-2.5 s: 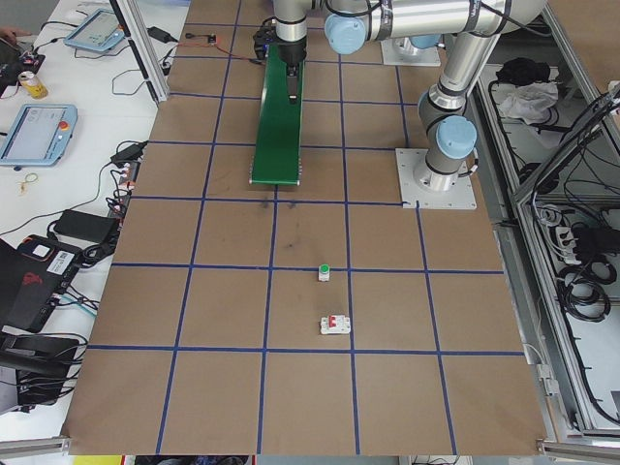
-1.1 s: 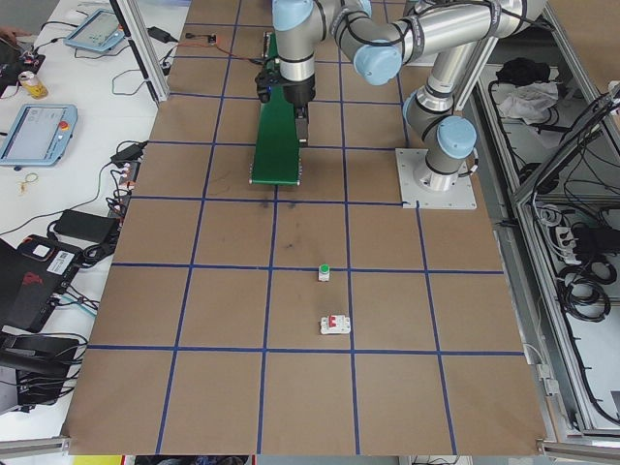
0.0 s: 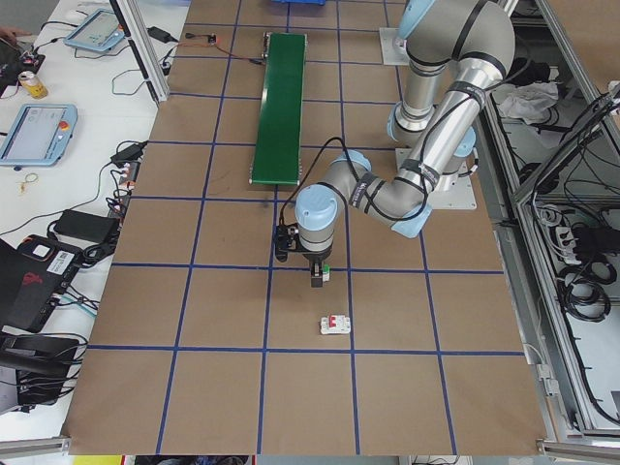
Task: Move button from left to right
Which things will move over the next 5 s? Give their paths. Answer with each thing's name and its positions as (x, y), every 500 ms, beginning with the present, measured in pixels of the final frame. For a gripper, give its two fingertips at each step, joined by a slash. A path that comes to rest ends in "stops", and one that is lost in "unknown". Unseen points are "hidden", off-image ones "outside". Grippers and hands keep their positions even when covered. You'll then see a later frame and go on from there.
white push button with green cap: (324, 273) hidden hidden hidden hidden (316, 274) (304, 240) (289, 198) (276, 161) (273, 162) (270, 162)
robot gripper: (317, 287)/(317, 277) (320, 290)/(319, 277) (323, 293)/(321, 278) (324, 294)/(322, 278) (320, 289)/(319, 277) (317, 284)/(316, 275) (303, 249)/(304, 242) (288, 208)/(289, 200) (274, 171)/(275, 164) (271, 171)/(272, 164) (268, 171)/(269, 164)

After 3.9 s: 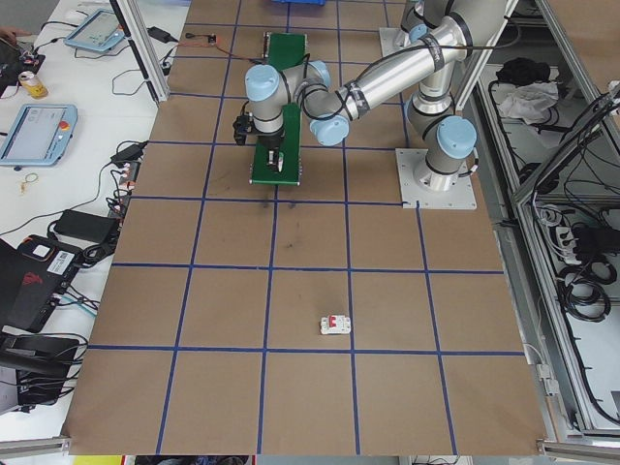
white push button with green cap: (276, 161) (273, 162) (270, 162) (269, 160) (271, 152) (272, 143) (274, 134) (275, 123) (276, 113) (277, 101) (278, 91)
robot gripper: (274, 171)/(275, 164) (271, 171)/(272, 164) (268, 171)/(269, 164) (269, 166)/(270, 159) (279, 149)/(279, 141) (288, 131)/(288, 122) (294, 118)/(293, 110) (296, 110)/(296, 101) (298, 101)/(298, 93) stops

